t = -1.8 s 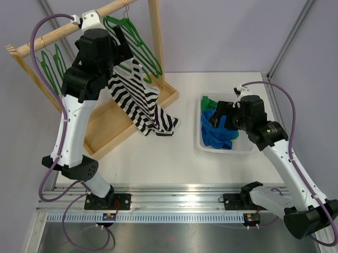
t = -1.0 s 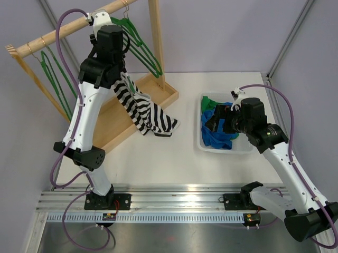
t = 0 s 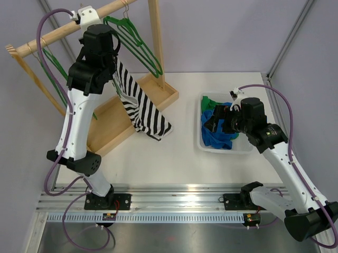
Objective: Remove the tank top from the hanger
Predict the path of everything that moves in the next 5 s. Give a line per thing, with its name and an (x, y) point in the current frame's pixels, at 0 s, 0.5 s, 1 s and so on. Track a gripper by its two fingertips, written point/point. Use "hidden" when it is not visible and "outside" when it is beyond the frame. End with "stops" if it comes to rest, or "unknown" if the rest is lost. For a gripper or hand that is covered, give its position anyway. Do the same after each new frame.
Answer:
black and white striped tank top: (138, 103) (136, 117) (139, 133) (148, 150) (152, 151) (154, 152) (158, 150) (159, 151) (154, 149) (152, 145) (161, 162)
green plastic hanger: (105, 62) (111, 87) (124, 119) (145, 154) (146, 154) (146, 154) (145, 153) (144, 131) (142, 89) (116, 60) (118, 53)
robot's left gripper: (100, 47)/(100, 47) (98, 71)/(98, 71) (124, 115)/(124, 115) (147, 151)/(147, 151) (148, 149)/(148, 149) (147, 151)/(147, 151) (143, 151)/(143, 151) (136, 144)/(136, 144) (133, 101)/(133, 101) (116, 72)/(116, 72) (108, 69)/(109, 70)
robot's right gripper: (205, 124)/(221, 124) (204, 124)/(220, 124) (193, 126)/(204, 125) (172, 135)/(184, 134) (169, 139)/(178, 138) (176, 136)/(176, 136) (182, 122)/(182, 122) (180, 130)/(180, 130) (175, 145)/(175, 145) (183, 151)/(183, 151) (184, 146)/(184, 146)

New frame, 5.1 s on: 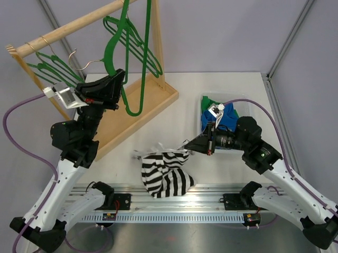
black and white striped tank top: (165, 172) (184, 173) (185, 173) (185, 173) (185, 173) (185, 173) (185, 173) (185, 173) (185, 176) (192, 159) (205, 122)
green plastic hanger: (128, 53) (98, 67) (93, 93) (92, 92) (86, 77) (73, 79) (74, 79) (71, 79) (73, 78) (72, 79) (73, 81)
robot's left gripper: (121, 70)/(121, 70) (96, 83)/(96, 83) (89, 105)/(89, 105) (89, 92)/(89, 92) (83, 64)/(84, 64) (67, 64)/(67, 64) (76, 69)/(77, 68) (63, 84)/(85, 71) (78, 109)/(99, 104) (84, 123)/(105, 120) (107, 133)/(125, 136)
robot's right gripper: (185, 146)/(185, 146) (180, 145)/(188, 139) (175, 142)/(187, 137) (174, 140)/(185, 135) (174, 140)/(185, 135) (174, 141)/(186, 136) (173, 142)/(186, 138) (172, 152)/(186, 144) (171, 171)/(185, 161) (175, 167)/(176, 167) (192, 102)/(193, 102)

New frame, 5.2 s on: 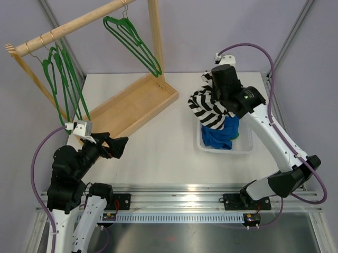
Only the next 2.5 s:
black and white striped tank top: (211, 104) (221, 112) (222, 122) stops
robot's left gripper: (110, 133)/(127, 137) (111, 134)/(128, 137) (91, 139)/(111, 134) (87, 142)/(108, 136) (82, 142)/(104, 137) (80, 143)/(102, 138)
robot's right gripper: (219, 90)/(220, 90) (222, 115)/(223, 115) (215, 115)/(231, 116) (227, 104)/(248, 107) (246, 135)/(269, 137) (249, 139)/(272, 141)

